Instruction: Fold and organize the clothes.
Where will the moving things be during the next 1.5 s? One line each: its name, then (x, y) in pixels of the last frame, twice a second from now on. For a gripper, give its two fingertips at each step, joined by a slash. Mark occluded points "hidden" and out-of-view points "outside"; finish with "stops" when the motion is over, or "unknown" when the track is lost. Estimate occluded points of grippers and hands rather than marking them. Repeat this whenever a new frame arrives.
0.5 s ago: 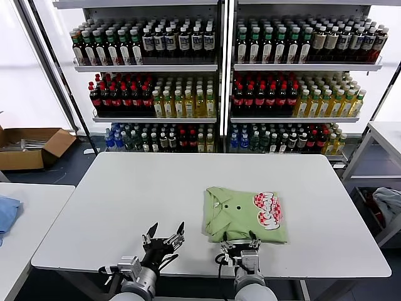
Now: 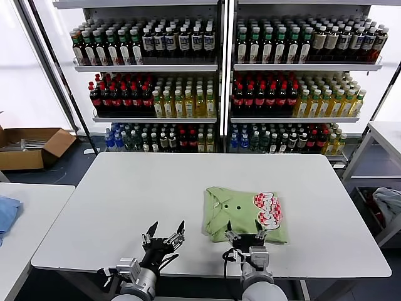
robot's left gripper: (159, 223)/(183, 222) (152, 213)/(177, 212) (141, 207)/(168, 206) (135, 204)/(161, 203)
robot's right gripper: (254, 222)/(229, 223) (296, 214)/(267, 213) (311, 215)/(282, 212) (313, 214)/(284, 211)

